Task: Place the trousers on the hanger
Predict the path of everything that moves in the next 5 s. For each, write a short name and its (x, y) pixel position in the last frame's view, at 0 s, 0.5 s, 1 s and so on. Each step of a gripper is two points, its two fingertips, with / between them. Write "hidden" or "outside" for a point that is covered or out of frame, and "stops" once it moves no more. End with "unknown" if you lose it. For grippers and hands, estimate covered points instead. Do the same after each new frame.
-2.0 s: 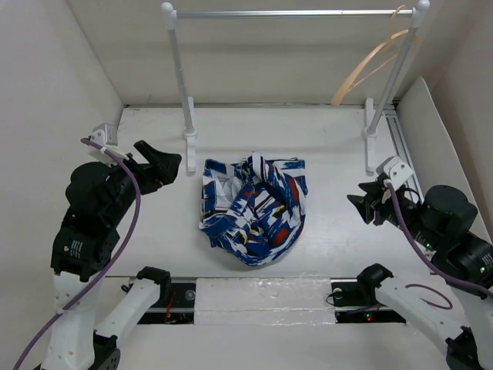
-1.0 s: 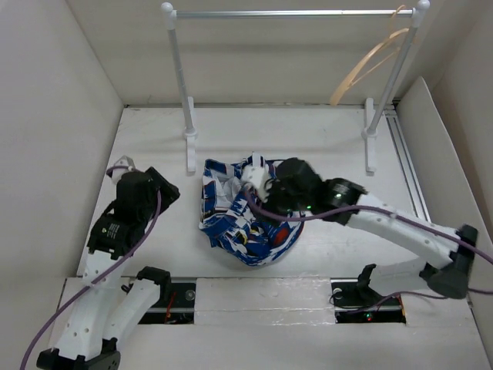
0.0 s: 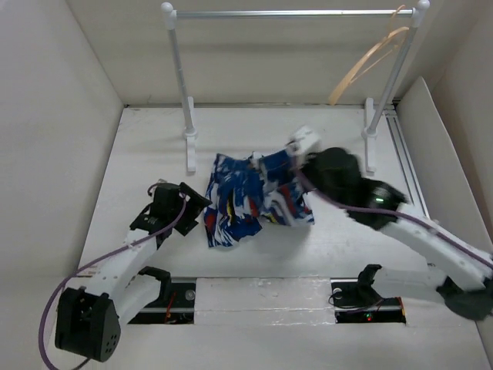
blue patterned trousers: (253, 195) (284, 201) (248, 167) (240, 148) (265, 207) (266, 208) (266, 208) (267, 208) (270, 209) (273, 212) (270, 207)
robot's left gripper: (197, 221)/(210, 202) (244, 216)/(260, 205) (182, 155)/(183, 154) (149, 88)/(151, 86) (199, 167)/(223, 157) (151, 214)/(166, 193) (153, 218)/(165, 200) (158, 204)/(162, 197) (158, 199)/(158, 198) (121, 158)/(122, 157) (110, 135)/(111, 133)
robot's right gripper: (292, 166)/(292, 166) (347, 180)/(347, 180) (307, 151)/(307, 151) (338, 122)/(338, 122) (354, 188)/(377, 188) (332, 189)/(349, 188) (329, 208)/(342, 208) (340, 206)/(351, 207) (350, 208)/(350, 208) (379, 213)/(379, 213) (378, 213)/(378, 213)

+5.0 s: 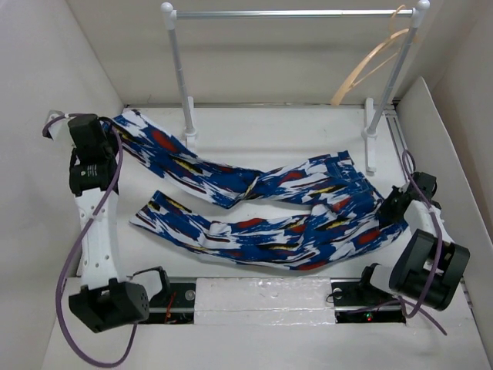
blue patterned trousers: (270, 207) (276, 210) (276, 210) (261, 197) (266, 210) (269, 215) (270, 216) (270, 217) (283, 219) (285, 218) (281, 214)
robot's left gripper: (110, 136)/(111, 135) (117, 157)/(117, 156) (118, 157)/(119, 156) (101, 111)/(102, 109) (103, 131)/(104, 129) (121, 144)/(122, 143) (118, 145)/(118, 143) (121, 145)/(121, 144) (115, 151)/(116, 150) (117, 160)/(118, 158) (110, 155)/(111, 153)
robot's right gripper: (378, 213)/(378, 213) (384, 195)/(397, 207) (361, 164)/(361, 164) (337, 161)/(340, 161) (322, 163)/(338, 162) (317, 159)/(331, 160) (320, 164)/(333, 165) (332, 169)/(342, 169) (375, 181)/(375, 181) (377, 180)/(377, 180) (373, 170)/(373, 171)

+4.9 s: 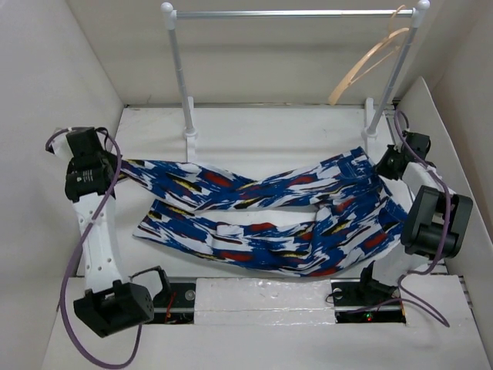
blue patterned trousers: (280, 216) (283, 203) (271, 200) (279, 201) (285, 202) (285, 202) (284, 202) (281, 202) (280, 205) (280, 201) (280, 200)
robot's left gripper: (112, 164)/(113, 162) (132, 144)/(133, 143) (69, 132)/(70, 130) (122, 139)/(123, 138) (131, 166)/(146, 150) (141, 168)/(145, 161) (137, 160)/(137, 159) (119, 145)/(120, 144) (126, 149)/(127, 147) (138, 142)/(151, 125) (123, 158)/(132, 144)
robot's right gripper: (374, 170)/(374, 170) (376, 162)/(376, 162) (371, 158)/(371, 158) (383, 159)/(383, 159) (371, 151)/(381, 154) (368, 159)/(375, 160) (366, 160)/(373, 161) (362, 157)/(368, 158) (359, 139)/(367, 140) (314, 152)/(326, 150) (312, 166)/(318, 164)

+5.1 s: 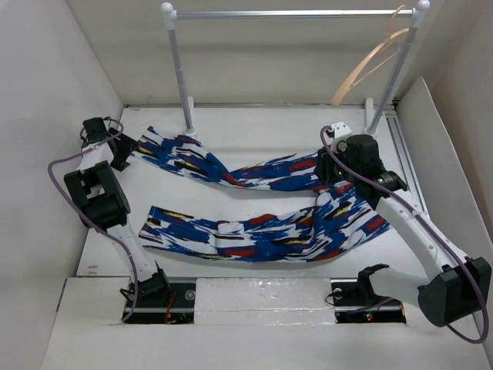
robot's left gripper: (130, 162)/(138, 148) (145, 156)/(146, 155) (117, 179)/(117, 177) (109, 158)/(114, 147) (129, 191)/(134, 178) (132, 176)/(133, 175) (104, 186)/(105, 184) (106, 208)/(117, 186) (138, 202)/(150, 188) (149, 162)/(150, 160) (141, 176)/(154, 160)
robot's right gripper: (316, 169)/(324, 166) (334, 172)/(347, 170) (352, 173)/(369, 178) (353, 164)/(370, 171) (325, 175)/(342, 176) (318, 180)/(336, 179) (311, 183)/(329, 179) (321, 171)/(331, 170) (350, 167)/(364, 171) (369, 163)/(387, 172) (369, 156)/(387, 166)

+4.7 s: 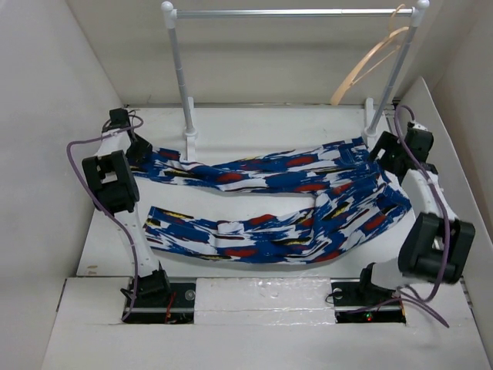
blue patterned trousers: (279, 203) (279, 203) (279, 203) (281, 202) (281, 201) (279, 200) (273, 197) (268, 194) stops
robot's left gripper: (144, 162)/(150, 155) (143, 178)/(157, 161) (155, 207)/(169, 190) (159, 211)/(172, 194) (146, 213)/(159, 195) (153, 219)/(156, 215) (135, 199)/(136, 198) (112, 213)/(127, 193) (123, 242)/(130, 223) (131, 221)/(131, 220) (117, 215)/(118, 214)
robot's right gripper: (371, 155)/(390, 165) (368, 152)/(385, 160) (371, 159)/(378, 162) (388, 159)/(388, 159) (381, 150)/(395, 162) (305, 168)/(320, 168) (319, 180)/(337, 177) (320, 201)/(339, 197) (321, 212)/(323, 211) (319, 216)/(331, 212) (351, 206)/(366, 211)

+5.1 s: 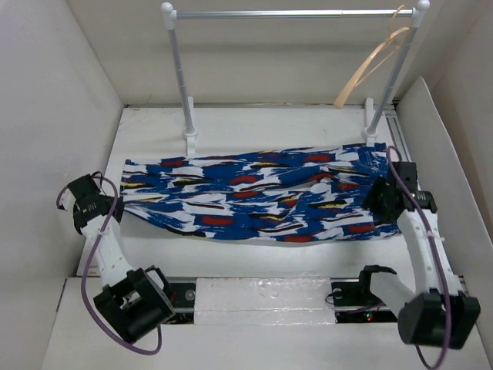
blue patterned trousers: (268, 195) (271, 195) (276, 191) (269, 181) (266, 176) (260, 165) (263, 168) (263, 168) (263, 168) (263, 167) (262, 176)
robot's left gripper: (121, 209)/(121, 208) (137, 200)/(137, 198) (122, 195)/(122, 194) (106, 175)/(107, 174) (112, 180)/(113, 179) (124, 149)/(124, 148) (118, 167)/(133, 148) (130, 205)/(138, 185) (138, 187)/(139, 185) (136, 185)/(137, 184) (128, 195)/(129, 194)
robot's right gripper: (365, 207)/(378, 215) (391, 226)/(399, 238) (398, 230)/(398, 230) (412, 197)/(412, 197) (393, 150)/(393, 150) (385, 139)/(388, 141) (382, 135)/(402, 147) (359, 146)/(366, 150) (362, 160)/(377, 170) (373, 172)/(380, 181) (377, 183)/(377, 183)

